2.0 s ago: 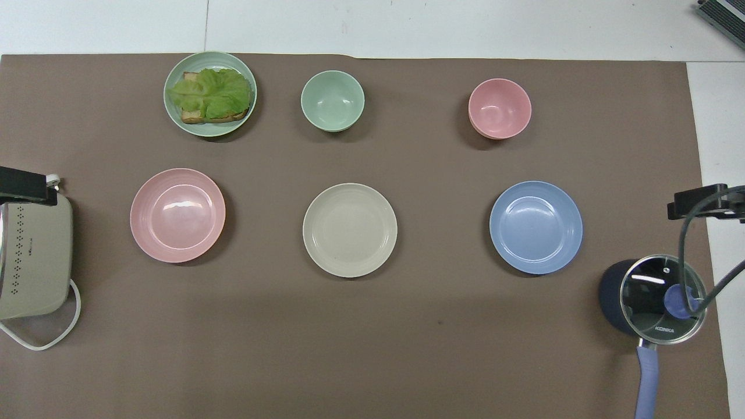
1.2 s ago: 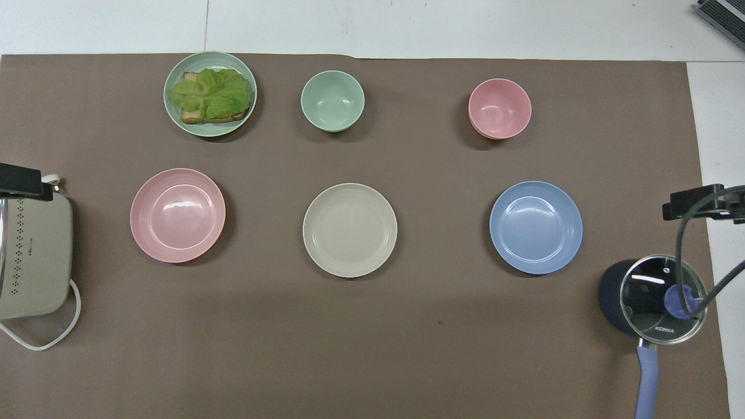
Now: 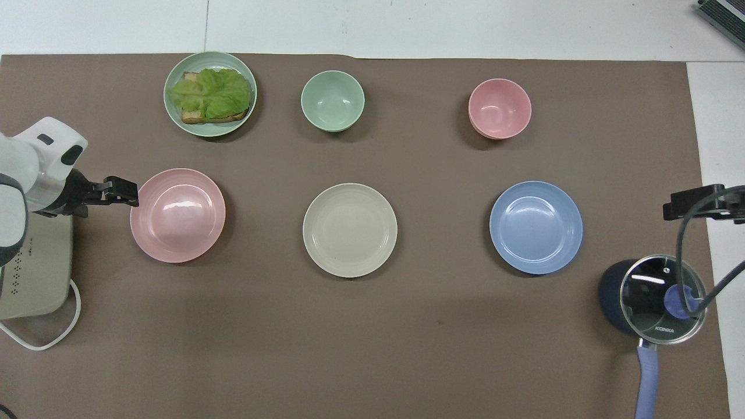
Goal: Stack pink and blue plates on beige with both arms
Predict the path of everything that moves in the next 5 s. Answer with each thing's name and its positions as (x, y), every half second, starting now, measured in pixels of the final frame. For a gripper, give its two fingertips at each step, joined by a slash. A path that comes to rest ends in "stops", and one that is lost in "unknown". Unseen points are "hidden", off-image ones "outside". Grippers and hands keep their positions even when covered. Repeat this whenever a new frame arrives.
pink plate: (178, 215) (178, 215) (178, 215) (179, 214) (188, 211) (211, 207) (252, 211) (307, 222) (348, 231) (359, 235) (352, 230)
robot's left gripper: (134, 200)/(86, 211) (148, 199)/(105, 210) (154, 211)/(113, 222) (146, 219)/(133, 222) (140, 219)/(136, 220) (162, 211)/(160, 212) (203, 209)/(201, 209) (261, 217)/(258, 217) (301, 229)/(299, 229) (315, 234)/(313, 234) (306, 229)/(304, 230)
robot's right gripper: (736, 215)/(669, 212) (736, 215)/(669, 212) (736, 216)/(669, 212) (736, 216)/(669, 212) (736, 216)/(670, 212) (736, 216)/(670, 212) (738, 216)/(671, 212) (736, 217)/(671, 212) (700, 213)/(642, 209) (658, 210)/(607, 209) (624, 214)/(579, 215)

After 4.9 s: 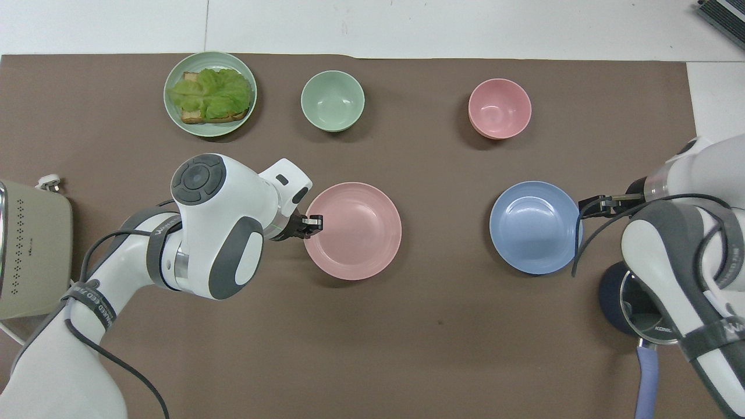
blue plate: (536, 227) (536, 227) (536, 227) (532, 223) (533, 225) (483, 226) (392, 221) (349, 222) (348, 225) stops
robot's left gripper: (308, 230)/(305, 230) (316, 228)/(291, 230) (290, 212)/(250, 217) (181, 189)/(135, 193) (100, 177)/(43, 182) (54, 186)/outside (45, 194)/outside stops
robot's right gripper: (629, 213)/(583, 213) (595, 214)/(556, 216) (593, 214)/(558, 216) (576, 216)/(570, 216) (582, 217)/(580, 217) (538, 218)/(536, 219) (442, 222)/(440, 221) (401, 226)/(398, 226) (398, 228)/(396, 228) (399, 230)/(397, 230) (409, 226)/(385, 224)

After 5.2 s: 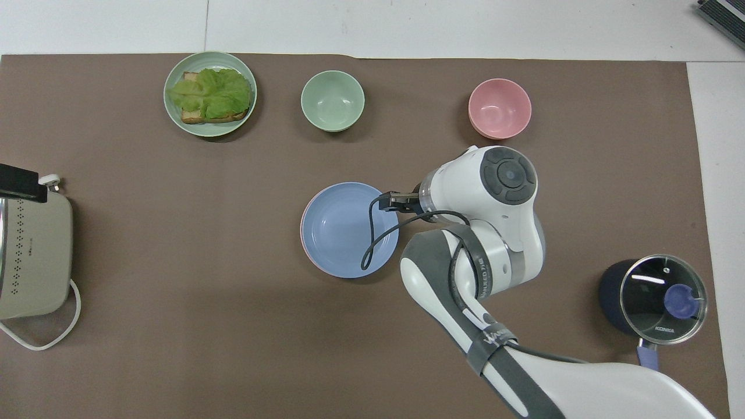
robot's right gripper: (427, 212)/(389, 209) (513, 181)/(466, 178) (611, 191)/(554, 184) (685, 208)/(627, 199) (742, 219)/(674, 213) (738, 225)/(668, 221) (739, 225)/(670, 220) (739, 225)/(669, 221) (740, 225)/(670, 223) (744, 225)/(675, 222) outside/(677, 222)

